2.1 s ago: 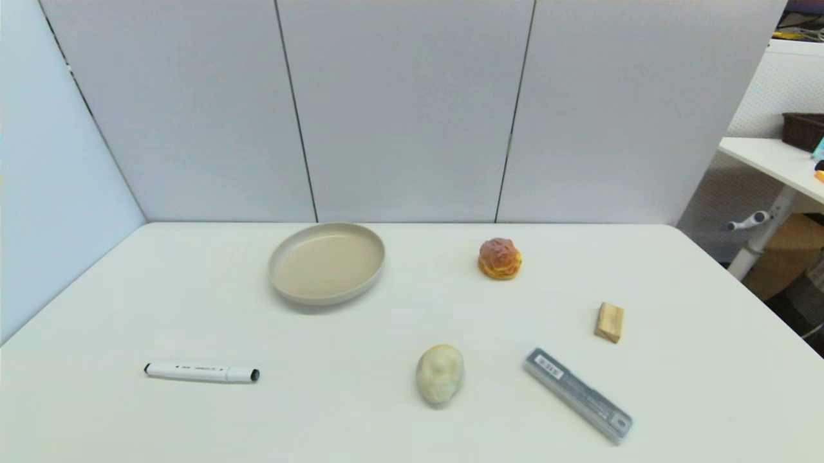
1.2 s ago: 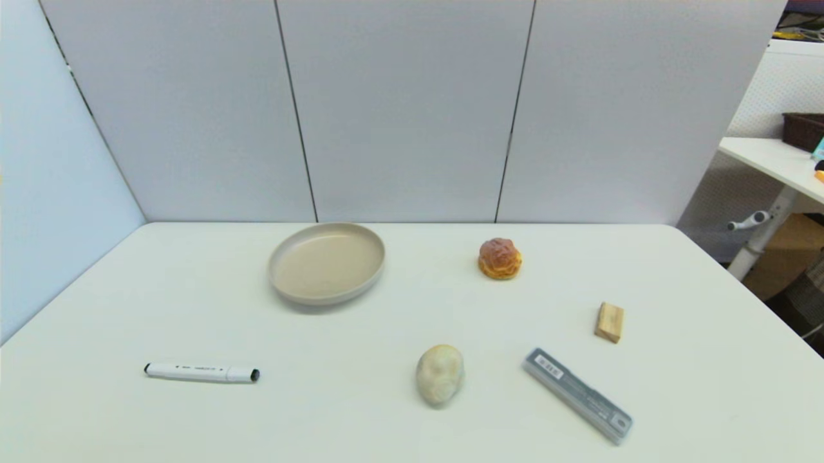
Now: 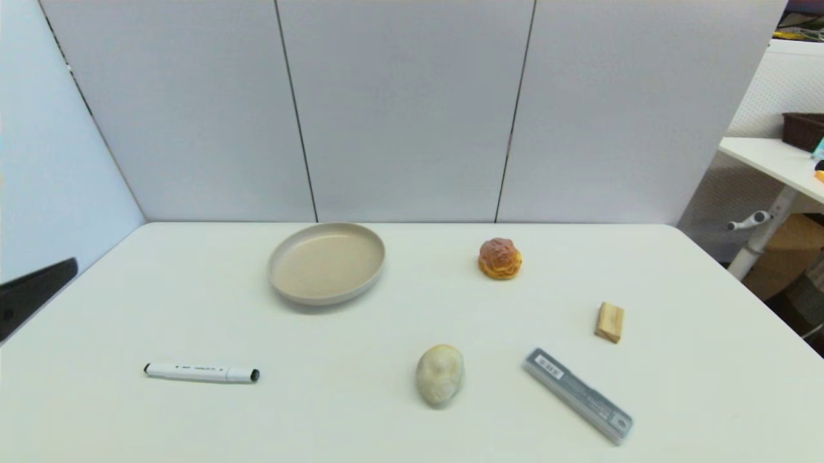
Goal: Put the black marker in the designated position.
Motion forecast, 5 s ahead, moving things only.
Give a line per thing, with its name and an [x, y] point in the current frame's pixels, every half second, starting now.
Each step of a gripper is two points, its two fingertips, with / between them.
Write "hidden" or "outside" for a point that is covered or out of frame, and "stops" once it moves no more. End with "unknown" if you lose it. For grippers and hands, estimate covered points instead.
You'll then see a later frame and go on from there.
robot's left gripper: outside/[81, 259] [131, 185]/[194, 232] [180, 272]/[176, 347] [187, 306]/[145, 382] [191, 338]/[143, 413] [193, 343]/[145, 416] [192, 346]/[145, 418] [194, 345]/[150, 415] [198, 346]/[154, 417] [198, 354]/[163, 410] [185, 379]/[181, 386]

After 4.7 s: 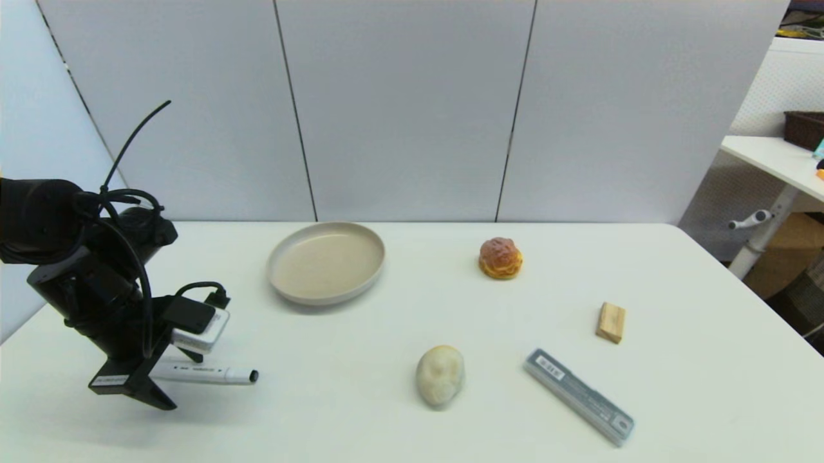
white marker with black ends: [201, 373] [200, 375] [219, 342] [299, 264] [394, 219] [442, 217] [448, 229] [435, 241] [428, 249] [426, 254] [424, 259]
robot's left gripper: [194, 362]/[169, 402] [185, 379]/[181, 386] [198, 344]/[194, 352] [280, 257]/[279, 265] [392, 210]/[396, 216] [437, 225]/[443, 226] [448, 232]/[453, 230] [429, 247]/[434, 245] [423, 260]/[429, 259] stops

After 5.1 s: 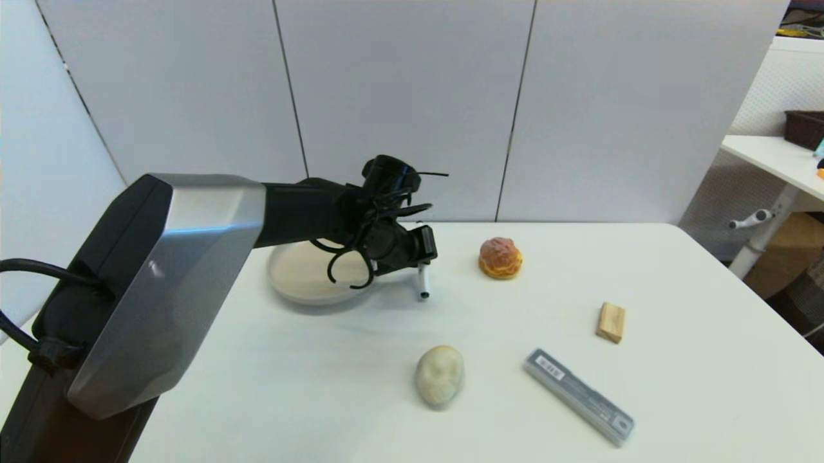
white marker with black ends: [422, 260] [424, 260] [433, 266] [457, 267] stops
robot's left gripper: [418, 262]/[423, 261] [419, 264]/[424, 262] [414, 264]/[433, 260] [406, 262]/[443, 253] [390, 218]/[438, 211] [247, 83]/[316, 100] [117, 50]/[210, 80] outside/[100, 188] outside/[41, 402] outside outside

